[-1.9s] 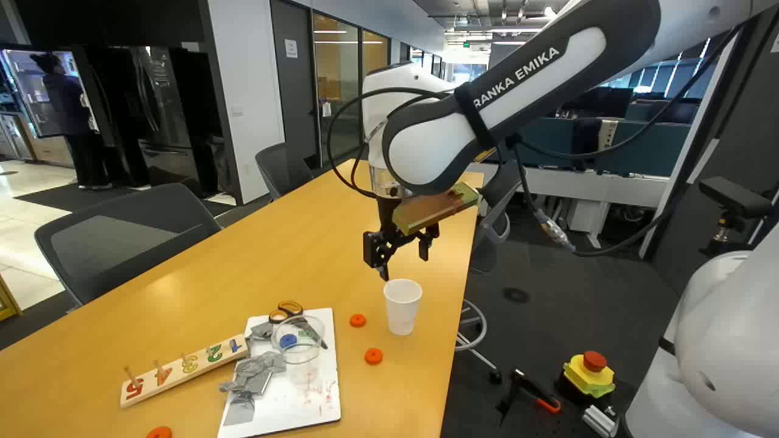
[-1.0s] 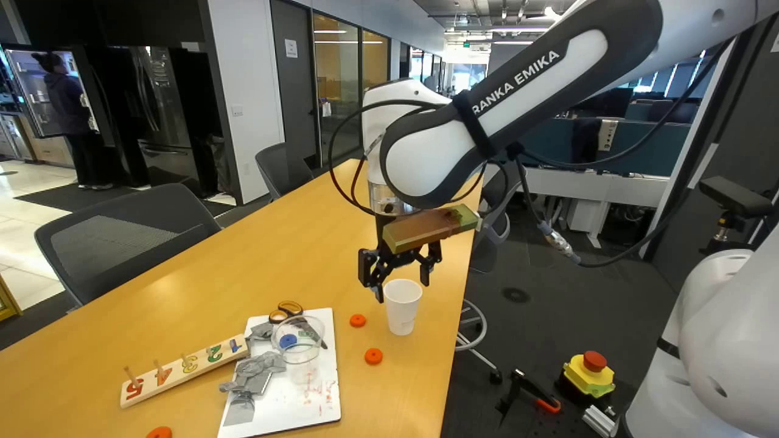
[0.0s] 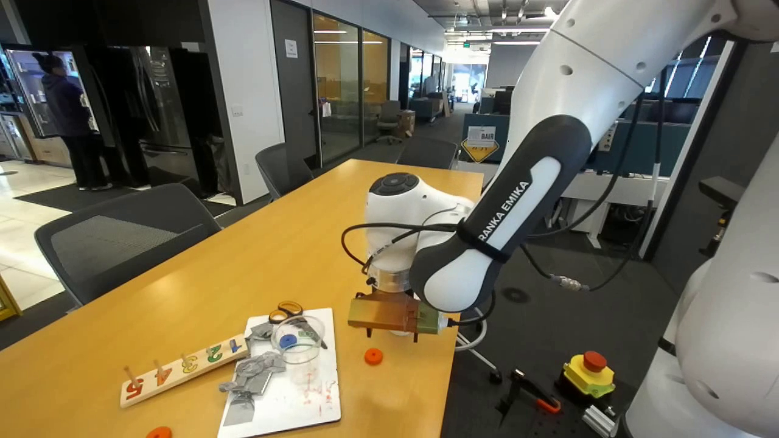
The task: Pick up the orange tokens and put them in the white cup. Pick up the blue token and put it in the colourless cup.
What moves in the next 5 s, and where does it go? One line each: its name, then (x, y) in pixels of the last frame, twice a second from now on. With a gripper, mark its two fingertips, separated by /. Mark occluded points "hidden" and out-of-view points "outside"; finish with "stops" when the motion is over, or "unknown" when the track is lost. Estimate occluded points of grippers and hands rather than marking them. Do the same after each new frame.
orange ring token: (374, 356) (374, 356) (374, 356) (374, 356) (373, 356) (368, 350) (353, 326) (371, 283) (393, 273) (401, 280) (398, 288)
gripper: (413, 336)/(370, 333) (405, 354)/(366, 348) (394, 360)/(356, 351) (389, 361)/(352, 350) (384, 360)/(358, 352) (379, 358)/(362, 354) (359, 334)/(341, 332) (384, 276)/(366, 276) (402, 272)/(386, 275) (410, 279)/(394, 282) (408, 284)/(391, 287)

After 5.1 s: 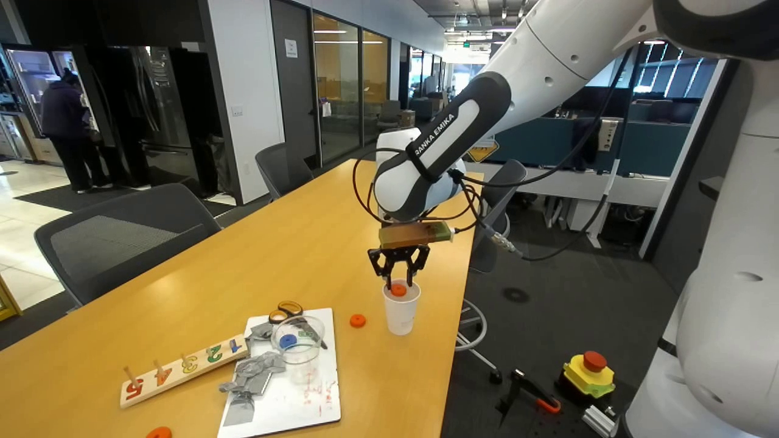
gripper: (409, 284)/(390, 287) (407, 266)/(372, 272) (364, 262)/(331, 273) (352, 301)/(330, 321) (348, 302)/(336, 323) (354, 296)/(345, 319) (359, 303)/(350, 325) stops

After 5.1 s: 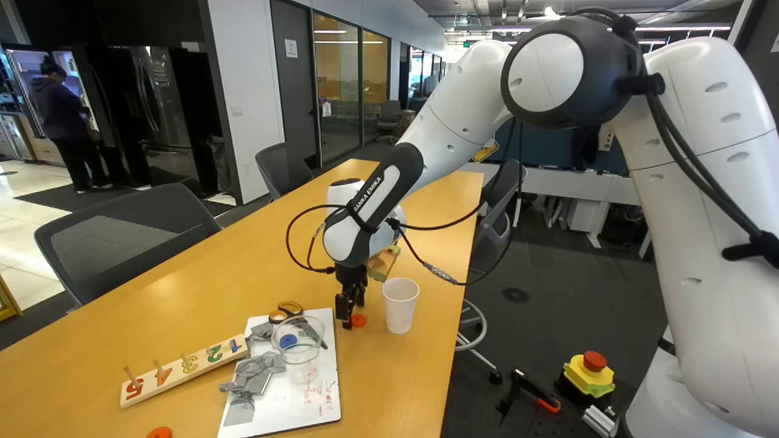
orange ring token: (358, 320) (358, 320) (358, 320) (359, 318) (357, 311) (358, 283) hidden hidden hidden hidden hidden
gripper: (360, 306)/(349, 327) (360, 306)/(348, 328) (361, 307)/(349, 329) (360, 311)/(353, 323) (359, 308)/(352, 318) (352, 273)/(344, 281) (375, 264)/(367, 272) (397, 274)/(388, 283) (405, 275)/(391, 287) (388, 267)/(364, 283) (328, 284)/(297, 304)

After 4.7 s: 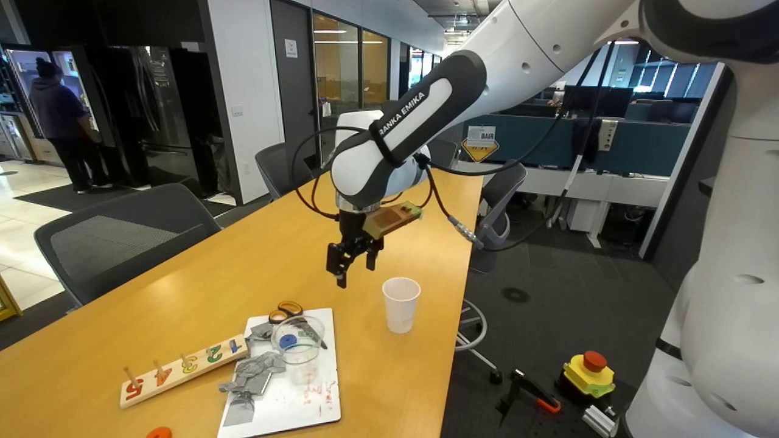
gripper: (370, 269)/(344, 286) (311, 295)/(279, 316) (286, 307)/(254, 330) (291, 316)/(262, 341) (294, 322)/(266, 348) (295, 325)/(267, 351) stops

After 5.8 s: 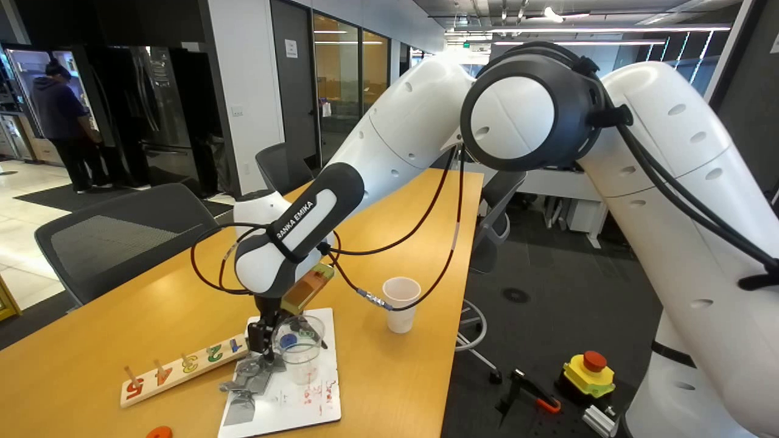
blue ring token: (288, 342) (289, 342) (289, 342) (288, 340) (283, 331) (280, 314) (279, 300) (291, 310) (303, 320) (302, 337) (301, 354)
gripper: (295, 330)/(271, 357) (289, 335)/(274, 352) (287, 337)/(277, 349) (289, 334)/(279, 346) (283, 325)/(273, 337) (277, 302)/(267, 314) (279, 294)/(267, 305) (291, 302)/(280, 313) (304, 313)/(293, 323) (303, 320)/(292, 331) (303, 305)/(275, 327)

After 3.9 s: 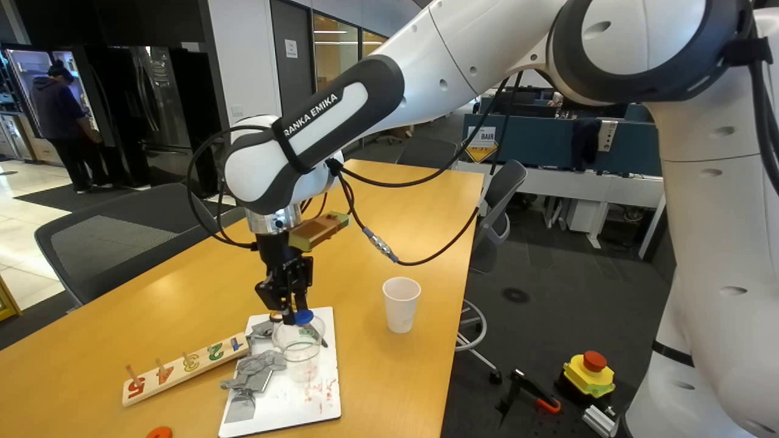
blue ring token: (303, 318) (302, 335) (301, 352) (301, 367) (301, 367) hidden hidden hidden hidden hidden hidden
gripper: (303, 311)/(292, 322) (304, 320)/(292, 331) (302, 308)/(278, 328) (303, 303)/(266, 329) (324, 356)/(277, 395) (337, 407)/outside (347, 426)/outside (338, 432)/outside (327, 433)/outside (322, 437)/outside outside

